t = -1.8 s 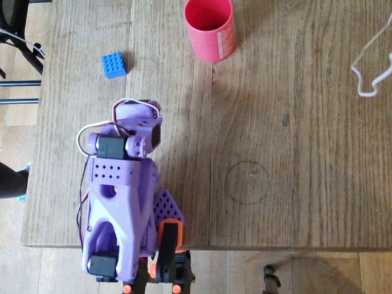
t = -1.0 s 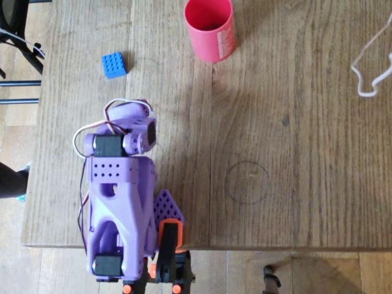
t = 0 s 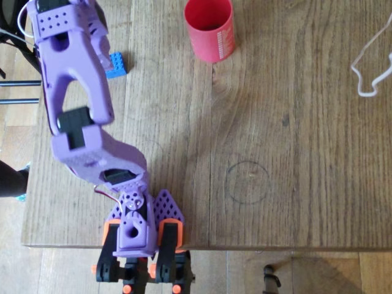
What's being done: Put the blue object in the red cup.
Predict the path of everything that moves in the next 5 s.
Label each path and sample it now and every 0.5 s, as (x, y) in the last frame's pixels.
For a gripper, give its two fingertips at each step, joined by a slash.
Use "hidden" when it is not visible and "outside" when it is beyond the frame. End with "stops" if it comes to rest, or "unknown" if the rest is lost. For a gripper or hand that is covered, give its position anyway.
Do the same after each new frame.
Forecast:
blue toy brick: (114, 65) (114, 65) (114, 65) (114, 65) (114, 65) (114, 65) hidden hidden (113, 72) (114, 60) (114, 44)
purple robot gripper: (104, 70)/(111, 69) (89, 52)/(97, 50) (110, 56)/(117, 55) (107, 63)/(114, 61) (103, 70)/(113, 70) (94, 79)/(116, 86) (101, 78)/(127, 87) (105, 77)/(131, 87) (104, 77)/(127, 85) (104, 63)/(126, 68) (105, 45)/(126, 49)

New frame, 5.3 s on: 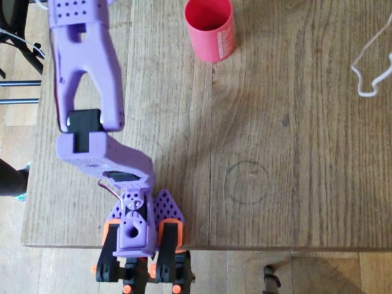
blue toy brick: hidden hidden hidden hidden hidden (207, 8) (212, 21) stops
purple robot gripper: outside outside outside outside outside (193, 5)/(211, 14) (193, 6)/(213, 16) (192, 5)/(213, 15) (184, 3)/(204, 9) (144, 10)/(159, 12) (75, 37)/(82, 35)

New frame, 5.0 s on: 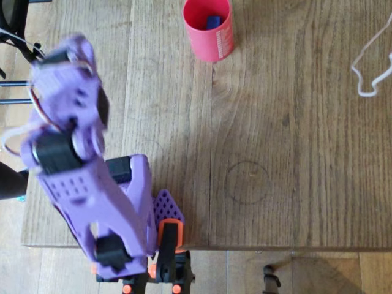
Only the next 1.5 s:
purple robot gripper: (75, 37)/(82, 35) (95, 53)/(101, 52) (136, 108)/(142, 107) (142, 111)/(148, 110)

